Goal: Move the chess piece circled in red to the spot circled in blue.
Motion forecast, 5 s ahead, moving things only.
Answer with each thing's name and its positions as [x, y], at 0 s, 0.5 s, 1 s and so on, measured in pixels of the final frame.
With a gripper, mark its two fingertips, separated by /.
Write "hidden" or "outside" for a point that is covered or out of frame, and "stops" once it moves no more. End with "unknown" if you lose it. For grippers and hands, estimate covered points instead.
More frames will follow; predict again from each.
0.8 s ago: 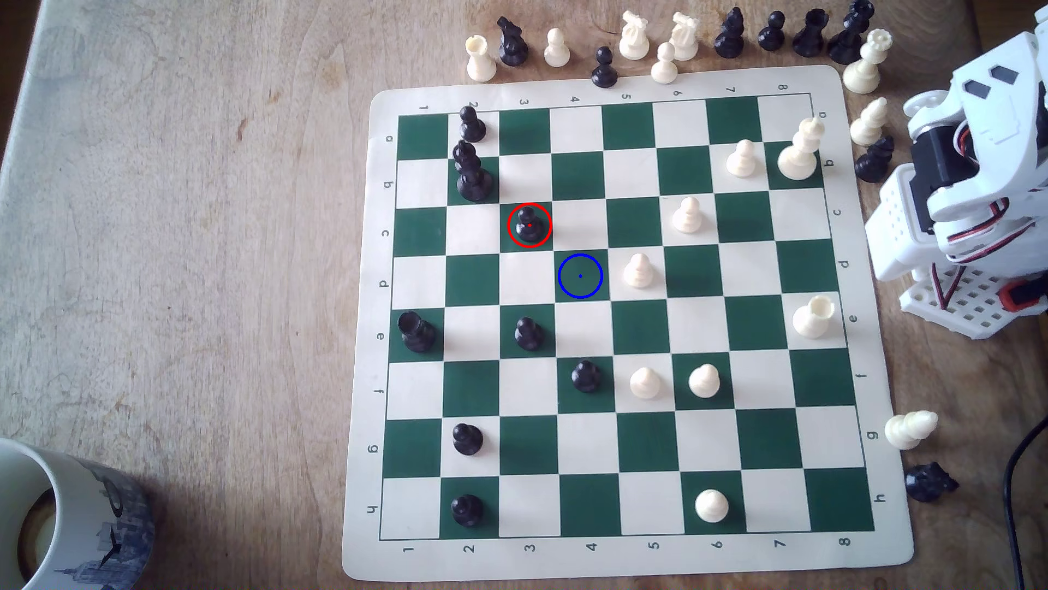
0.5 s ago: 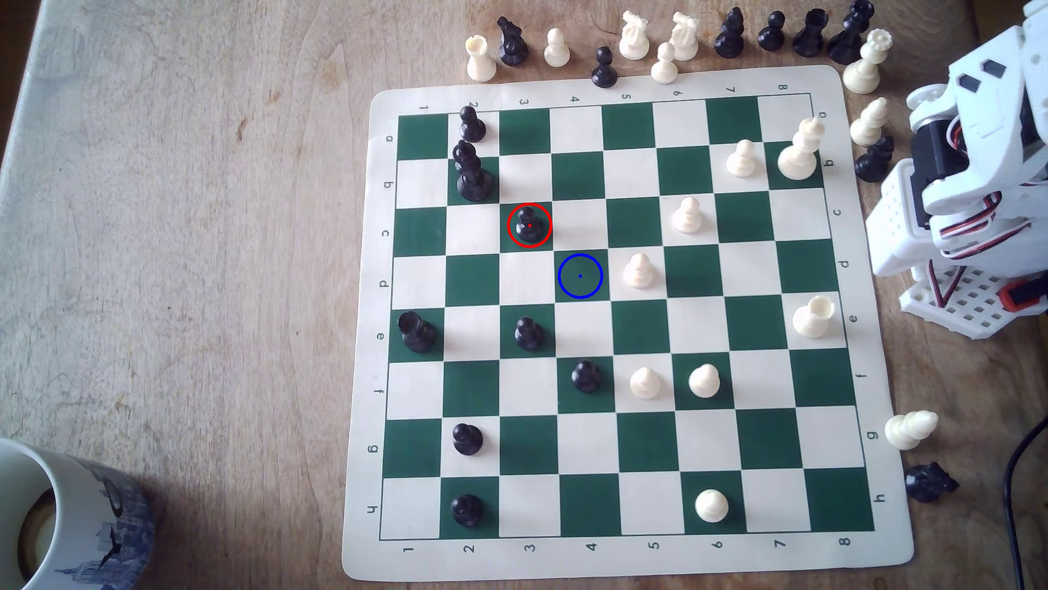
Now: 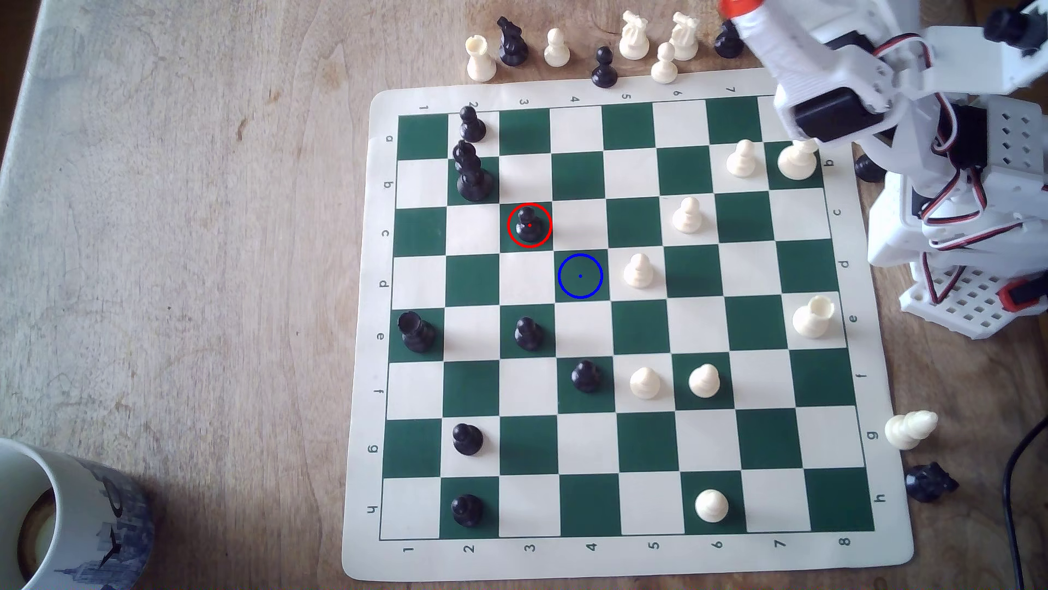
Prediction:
gripper: outside [641, 72]/[641, 71] [575, 92]/[577, 88] [541, 172]/[549, 149] [519, 203]/[528, 179] [507, 218]/[516, 194] [502, 222]/[510, 200] [502, 235]/[509, 214] [515, 245]/[521, 227] [510, 243]/[516, 226] [509, 242]/[511, 234]

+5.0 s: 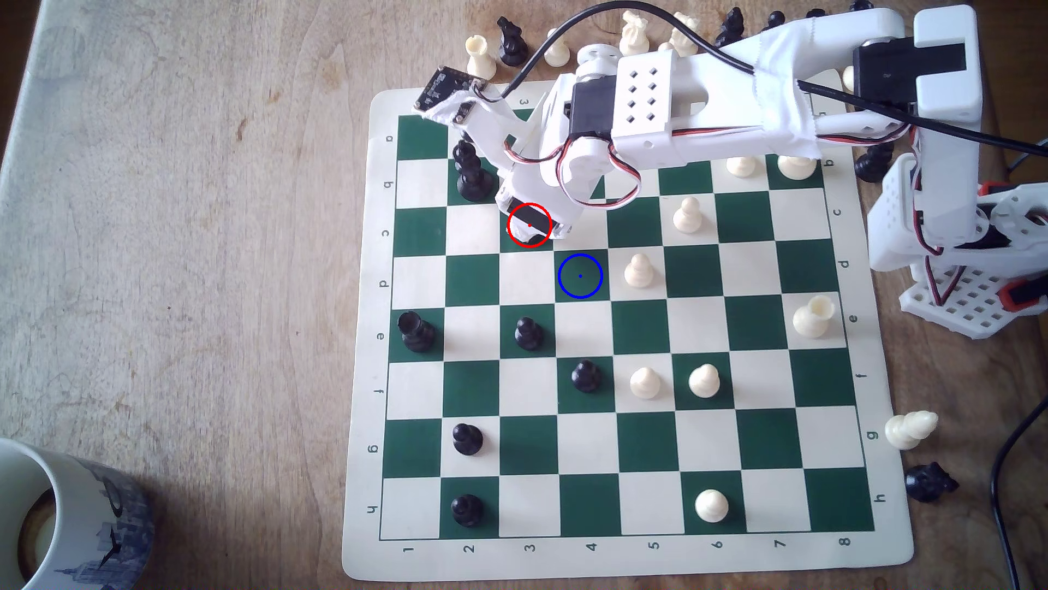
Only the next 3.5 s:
black pawn: [529, 223] hidden hidden [583, 269] stops
gripper: [509, 242]/[511, 234] [499, 220]/[502, 212] [572, 289]/[573, 280] [564, 298]/[565, 288] [566, 283]/[567, 274] [566, 283]/[568, 262] [554, 261]/[558, 230] [611, 241]/[615, 210]

